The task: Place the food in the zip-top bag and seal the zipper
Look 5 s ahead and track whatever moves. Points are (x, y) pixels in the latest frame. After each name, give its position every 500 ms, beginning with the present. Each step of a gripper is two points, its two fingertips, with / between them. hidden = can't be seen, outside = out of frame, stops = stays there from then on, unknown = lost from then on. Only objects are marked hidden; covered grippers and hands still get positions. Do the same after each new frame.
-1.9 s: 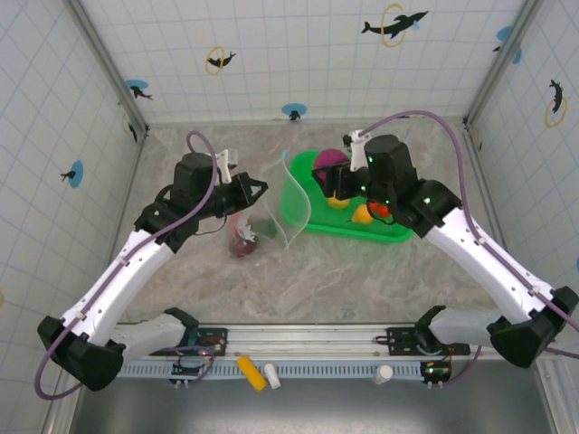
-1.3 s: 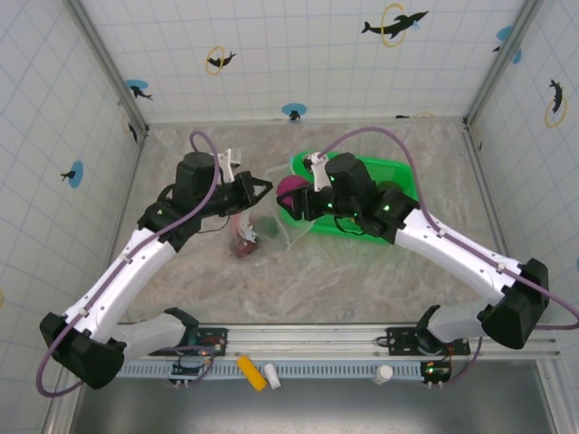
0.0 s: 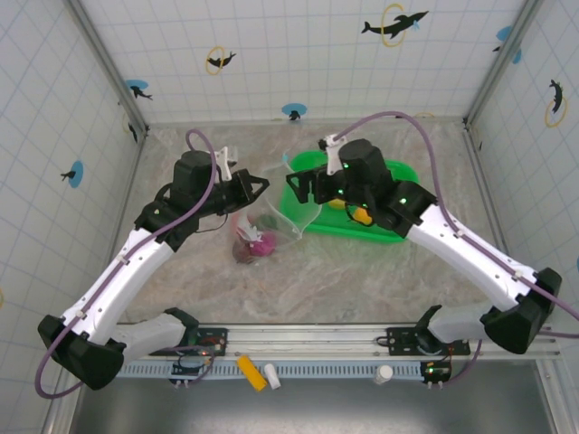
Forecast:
purple toy onion: (261, 243) (265, 244) (267, 243) (269, 244) (270, 245) (270, 244) (270, 242) stops
olive green toy fruit: hidden hidden (388, 192) (387, 190) hidden hidden hidden hidden hidden (288, 200) (278, 206)
robot's left gripper: (267, 183)/(267, 183) (271, 189)/(271, 189) (279, 191)/(279, 191) (284, 196)/(284, 196) (283, 200)/(283, 200) (283, 204)/(283, 204) (281, 203)/(281, 203) (283, 184)/(283, 184) (283, 183)/(283, 183) (279, 178)/(279, 178) (276, 177)/(276, 177)
robot's right gripper: (289, 178)/(321, 169) (355, 179)/(388, 184) (371, 184)/(403, 191) (369, 183)/(397, 190) (361, 183)/(389, 184) (363, 185)/(387, 185) (361, 182)/(382, 183) (344, 160)/(366, 160) (299, 183)/(315, 178) (285, 196)/(306, 192) (277, 193)/(305, 187)

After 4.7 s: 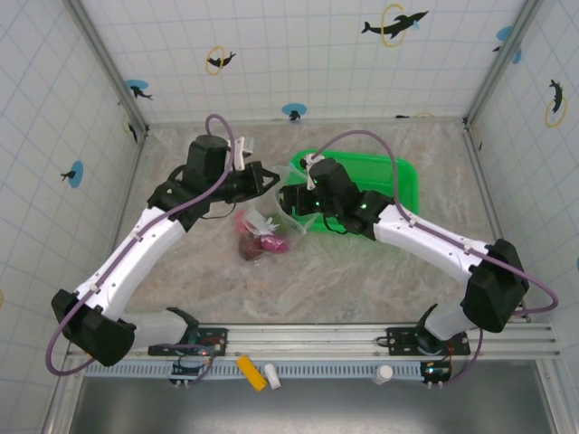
clear zip-top bag: (272, 214) (268, 210) (257, 203) (259, 205) (274, 213) stops
purple toy onion: (274, 241) (272, 239) (265, 232) (263, 234) (265, 244) (268, 245) stops
olive green toy fruit: (288, 200) (271, 210) (263, 209) (270, 214) (283, 228) (284, 228) (284, 228) (282, 224) (281, 224) stops
yellow toy lemon: hidden (338, 197) (338, 197) (338, 197) (338, 197) (338, 197) (340, 197) hidden hidden (292, 203) (292, 217)
red toy apple: (245, 222) (243, 222) (232, 225) (232, 224) (243, 219) stops
dark green toy avocado: (266, 217) (258, 217) (244, 219) (247, 220) (263, 220) stops
robot's left gripper: (278, 178)/(278, 178) (265, 180)/(265, 180) (241, 166)/(241, 166) (251, 168)/(251, 168) (280, 180)/(280, 180) (277, 180)/(277, 180) (277, 180)/(277, 180) (271, 176)/(271, 176) (276, 174)/(276, 174) stops
robot's right gripper: (278, 194)/(306, 189) (278, 190)/(306, 183) (310, 168)/(338, 163) (325, 191)/(355, 189) (325, 190)/(355, 187) (324, 200)/(349, 194) (327, 201)/(345, 198) (332, 168)/(352, 165) (288, 168)/(308, 163) (284, 191)/(304, 191) (282, 187)/(309, 185)

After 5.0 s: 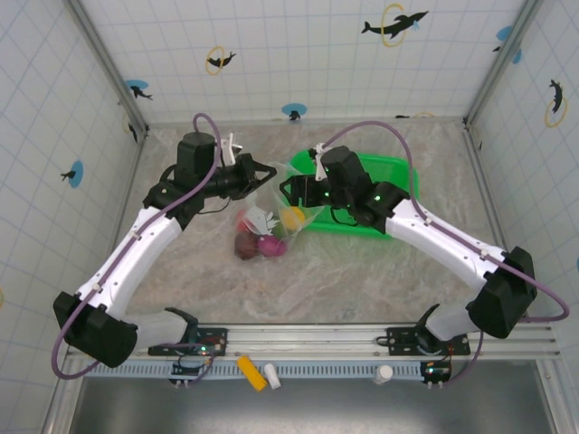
orange-yellow toy pear: hidden (364, 212) (364, 212) (364, 212) (364, 212) (344, 204) (321, 194) (298, 184) (297, 206) (300, 221) (302, 225)
robot's right gripper: (282, 187)/(309, 185) (323, 154)/(349, 155) (351, 200)/(378, 206) (352, 208)/(378, 213) (357, 206)/(374, 210) (359, 200)/(373, 203) (346, 162)/(361, 164) (293, 181)/(310, 173) (283, 197)/(302, 189) (286, 189)/(312, 181) (333, 162)/(358, 162)

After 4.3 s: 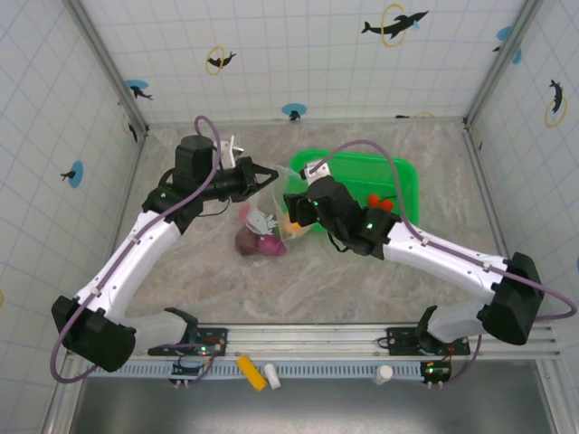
clear zip-top bag: (274, 212) (277, 214) (279, 217) (282, 220) (282, 221) (282, 221) (282, 221) (282, 220) stops
orange-yellow toy pear: (299, 220) (301, 223) (303, 227) (305, 230) (306, 231) (306, 231) (306, 231) (305, 231) (305, 231) (304, 228) (304, 226)
pair of red toy tomatoes: (381, 203) (381, 203) (381, 203) (381, 203) (381, 203) (379, 203) (379, 203) (378, 203) (375, 203) (351, 197) (323, 191)
robot's left gripper: (277, 174)/(277, 174) (277, 174)/(277, 174) (278, 179)/(278, 179) (280, 186)/(280, 186) (280, 186)/(280, 186) (280, 186)/(280, 186) (280, 186)/(280, 186) (279, 185)/(279, 185) (279, 185)/(279, 185) (279, 185)/(279, 185) (275, 181)/(275, 181)
robot's right gripper: (286, 196)/(312, 188) (300, 178)/(325, 173) (353, 178)/(378, 180) (365, 195)/(386, 195) (363, 195)/(380, 195) (366, 195)/(374, 195) (370, 190)/(387, 190) (380, 201)/(394, 202) (377, 205)/(387, 206) (381, 190)/(391, 192) (349, 168)/(360, 167)

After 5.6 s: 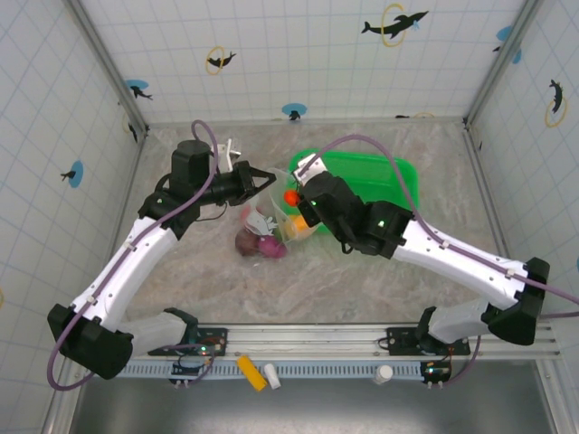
clear zip-top bag: (276, 214) (275, 212) (274, 212) (274, 212) (274, 212) (275, 213) (275, 213) (276, 211) (277, 210) (283, 218) (286, 222)
purple toy onion: (272, 245) (270, 244) (269, 243) (269, 243) (269, 242) (268, 242) (267, 243) (271, 228) (276, 215) stops
orange-yellow toy pear: (301, 223) hidden (298, 226) (298, 227) (299, 227) (299, 226) (299, 225) (303, 224) (307, 222) (314, 220) (318, 220)
pair of red toy tomatoes: (296, 193) hidden (282, 206) (284, 213) (282, 218) (279, 223) (277, 229) (283, 229) (289, 230) (295, 234) (299, 236)
dark maroon toy fruit: (247, 241) (245, 239) (245, 238) (245, 238) (245, 239) (245, 239) (243, 240) (252, 235) (260, 233) (264, 239) (266, 241)
red toy apple: (252, 215) (252, 212) (252, 212) (251, 212) (250, 212) (249, 213) (248, 213) (241, 216) (237, 222) (240, 238) (243, 247)
dark green toy avocado: (265, 220) (263, 218) (262, 217) (262, 217) (262, 217) (262, 216) (261, 216) (259, 210) (257, 207) (259, 219) (260, 225)
robot's left gripper: (274, 178)/(274, 178) (274, 176)/(274, 176) (274, 175)/(274, 175) (273, 173)/(273, 173) (273, 176)/(273, 176) (273, 176)/(273, 176) (270, 182)/(274, 178) (203, 159)/(220, 156) (227, 165)/(243, 172) (252, 192)/(266, 209) (264, 194)/(273, 207)
robot's right gripper: (302, 188)/(313, 181) (282, 210)/(300, 196) (287, 201)/(313, 182) (292, 205)/(318, 185) (296, 199)/(327, 181) (299, 189)/(322, 180) (292, 188)/(292, 188) (283, 165)/(283, 165) (272, 165)/(272, 165) (278, 185)/(278, 185) (278, 189)/(278, 189)

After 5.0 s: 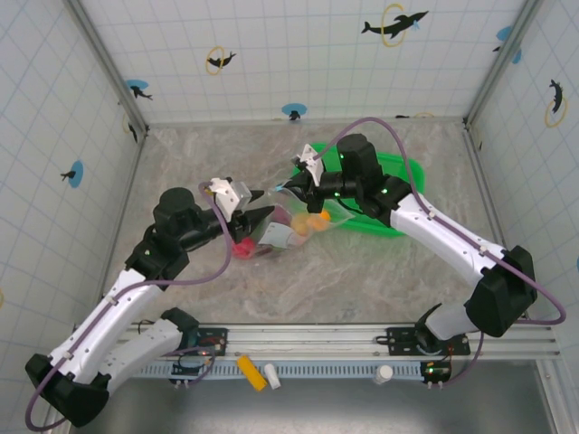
clear zip-top bag: (286, 222) (286, 222) (285, 222) (286, 221) (294, 222) (308, 237) stops
purple toy onion: (280, 216) (280, 216) (281, 216) (283, 217) (288, 223) (304, 238) stops
olive green toy fruit: hidden hidden hidden hidden (275, 250) (287, 265) stops
yellow toy lemon: (301, 223) (301, 223) (302, 225) (299, 223) (298, 226) (316, 241) stops
orange-yellow toy pear: (318, 220) (318, 221) (318, 222) (315, 220) (314, 224) (331, 241) stops
pair of red toy tomatoes: (299, 236) (299, 236) (299, 238) (298, 236) (304, 240) (320, 258) stops
dark maroon toy fruit: (266, 241) (266, 241) (266, 242) (268, 246) (274, 253) (290, 269) stops
red toy apple: (243, 247) (243, 247) (242, 246) (242, 245) (248, 249) (262, 263) stops
dark green toy avocado: (260, 225) (260, 224) (261, 224) (261, 224) (267, 228) (283, 241) stops
robot's left gripper: (263, 193)/(273, 207) (266, 188)/(273, 198) (276, 192)/(276, 192) (272, 191)/(272, 191) (277, 188)/(277, 188) (287, 203)/(287, 203) (287, 203)/(287, 203) (286, 202)/(286, 202) (286, 202)/(286, 202) (286, 201)/(286, 201) (284, 194)/(287, 203)
robot's right gripper: (278, 189)/(278, 189) (278, 190)/(278, 190) (277, 190)/(277, 190) (285, 188)/(289, 180) (302, 182)/(307, 167) (293, 203)/(294, 191) (288, 203)/(288, 198) (288, 203)/(289, 195) (290, 200)/(291, 192) stops

